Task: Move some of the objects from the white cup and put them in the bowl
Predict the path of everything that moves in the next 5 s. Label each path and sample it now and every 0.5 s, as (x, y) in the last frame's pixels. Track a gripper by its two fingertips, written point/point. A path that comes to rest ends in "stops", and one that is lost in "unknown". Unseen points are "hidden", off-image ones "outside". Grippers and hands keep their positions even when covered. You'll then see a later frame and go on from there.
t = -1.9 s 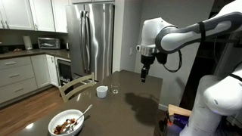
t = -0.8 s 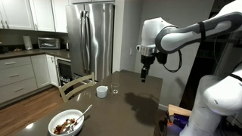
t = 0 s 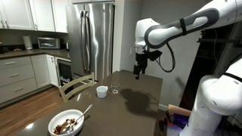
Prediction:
gripper: (143, 74)/(138, 79) (138, 80)/(128, 82) (129, 81)/(118, 79) (120, 82)/(109, 78) (118, 82)/(108, 77) (126, 82)/(118, 75) (123, 84)/(117, 77) (115, 85)/(109, 79) (112, 88)/(106, 82) (112, 88)/(106, 84) (110, 89)/(105, 85)

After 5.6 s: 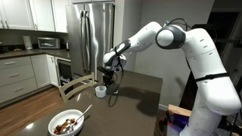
white cup: (101, 91) (99, 91) (99, 91) (100, 92) (103, 94) (102, 96) (99, 97) (96, 94) (90, 95) (85, 95) (81, 96)
brown snack pieces: hidden hidden hidden hidden hidden hidden hidden (96, 95) (90, 96) (85, 97) (82, 97)
gripper: (107, 88)/(105, 87) (107, 88)/(106, 87) (107, 88)/(106, 87) (108, 89)/(107, 88) (110, 89)/(109, 89) (109, 91)/(108, 91) (107, 93)/(106, 92) (104, 88)/(103, 87) (98, 88)/(97, 88) (94, 89)/(92, 88) (91, 90)/(89, 89)

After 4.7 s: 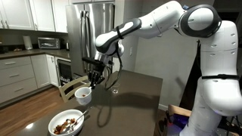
white cup: (84, 96) (80, 97) (74, 98) (68, 102) (68, 102) (70, 102) (72, 101) (72, 101) (70, 98) (66, 99) (65, 99)
brown snack pieces: (84, 97) (80, 98) (74, 100) (68, 103) (68, 104) (70, 103) (72, 102) (72, 102) (69, 99) (66, 100) (65, 100)
gripper: (93, 89)/(91, 88) (90, 90)/(88, 89) (83, 91)/(82, 90) (78, 95)/(77, 93) (79, 95)/(77, 93) (81, 95)/(79, 93) (82, 94)/(81, 92) (82, 94)/(80, 92) (79, 91)/(78, 89) (76, 90)/(74, 88) (76, 90)/(74, 89)

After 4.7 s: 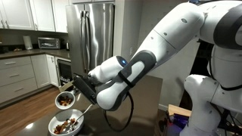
white cup: (65, 100) (65, 99) (65, 98) (69, 100) (67, 100) (64, 101) (60, 103) (63, 101) (65, 99) stops
brown snack pieces: (65, 101) (65, 99) (65, 99) (68, 100) (67, 101) (64, 102) (60, 103) (63, 101) (65, 100) stops
gripper: (76, 91)/(74, 90) (76, 90)/(74, 88) (75, 88)/(73, 87) (78, 90)/(76, 89) (77, 90)/(75, 88) (77, 91)/(75, 90) (71, 91)/(68, 90) (73, 90)/(71, 89) (75, 89)/(72, 88) stops

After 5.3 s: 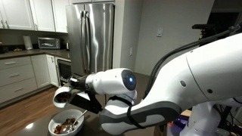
white cup: (63, 97) (62, 100) (64, 102) (61, 101) (61, 102) (63, 101) (66, 100) (68, 99) (67, 101) stops
brown snack pieces: (63, 98) (63, 100) (64, 102) (62, 103) (61, 104) (63, 104) (65, 102) (67, 102) (67, 104) (66, 106) (66, 106)
gripper: (73, 87)/(71, 86) (72, 89)/(70, 88) (73, 92)/(70, 90) (70, 91)/(68, 90) (70, 92)/(67, 91) (71, 92)/(68, 91) (73, 90)/(71, 90) (75, 89)/(72, 89) (75, 92)/(73, 92) (74, 94)/(71, 93) (73, 93)/(70, 93)

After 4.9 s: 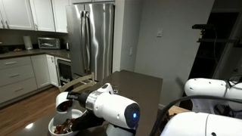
white cup: (66, 102) (66, 102) (66, 101) (65, 100) (65, 99) (64, 101) (65, 106) (66, 106) (66, 106) (65, 110) (64, 114)
brown snack pieces: (65, 106) (66, 105) (66, 105) (66, 104) (65, 104) (64, 105) (65, 110) (66, 110) (66, 110) (65, 114) (65, 119)
gripper: (73, 93)/(70, 93) (73, 93)/(71, 93) (73, 91)/(70, 91) (72, 91)/(70, 90) (72, 91)/(70, 91) (71, 91)/(68, 91) (71, 95)/(69, 95) (72, 95)/(69, 95) (72, 95)/(69, 95) (71, 101)/(68, 101) (69, 102)/(66, 102)

